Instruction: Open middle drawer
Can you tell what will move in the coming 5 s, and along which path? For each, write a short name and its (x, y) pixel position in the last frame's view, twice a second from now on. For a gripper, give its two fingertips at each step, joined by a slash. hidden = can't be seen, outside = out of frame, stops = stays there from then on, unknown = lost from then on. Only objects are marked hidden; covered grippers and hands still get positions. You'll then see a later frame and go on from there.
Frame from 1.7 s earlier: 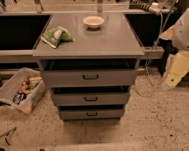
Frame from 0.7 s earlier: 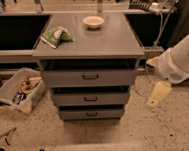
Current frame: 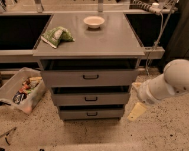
robot gripper: (132, 84)/(128, 120) (132, 83)/(127, 119) (127, 88)/(122, 123) (119, 96)/(114, 128) (114, 97)/(109, 128) (112, 96)/(106, 125) (109, 95)/(102, 122) (107, 92)/(99, 118) (107, 91)/(99, 116) (107, 89)/(99, 114) (103, 89)/(96, 113)

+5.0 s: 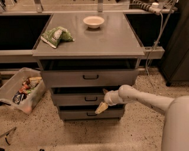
gray drawer with black handle: (91, 96) (91, 96) (91, 96) (91, 96) (91, 96) (91, 97) (91, 98) (91, 99) (91, 100) stops
robot gripper: (103, 89)/(96, 113) (103, 91)/(97, 115) (102, 91)/(97, 116) (102, 90)/(95, 115) (100, 90)/(94, 115) (101, 91)/(94, 115) (103, 94)/(96, 118) (103, 95)/(96, 118) (103, 96)/(96, 120) (103, 97)/(96, 121) (102, 98)/(95, 122)

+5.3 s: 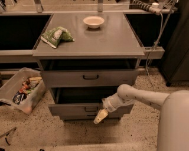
gray drawer with black handle: (91, 101) (91, 101) (91, 102) (91, 103) (91, 103) (91, 103) (91, 103) (91, 103) (91, 104) (91, 104) (91, 107)
robot gripper: (102, 100)/(95, 123) (102, 100)/(95, 124) (101, 103)/(94, 128) (101, 110)/(95, 136) (100, 105)/(94, 132) (100, 99)/(94, 125) (100, 94)/(94, 117) (102, 98)/(97, 120) (102, 103)/(97, 125) (102, 105)/(97, 127) (101, 111)/(97, 134)

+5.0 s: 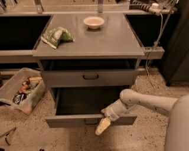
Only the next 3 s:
gray drawer with black handle: (91, 107) (91, 110) (91, 113) (91, 114) (91, 116) (91, 119) (91, 122)
robot gripper: (101, 111)/(97, 134) (102, 115)/(98, 139) (103, 120)/(99, 145) (103, 122)/(99, 147) (103, 126)/(100, 150) (104, 130)/(101, 150) (105, 134)/(102, 150)

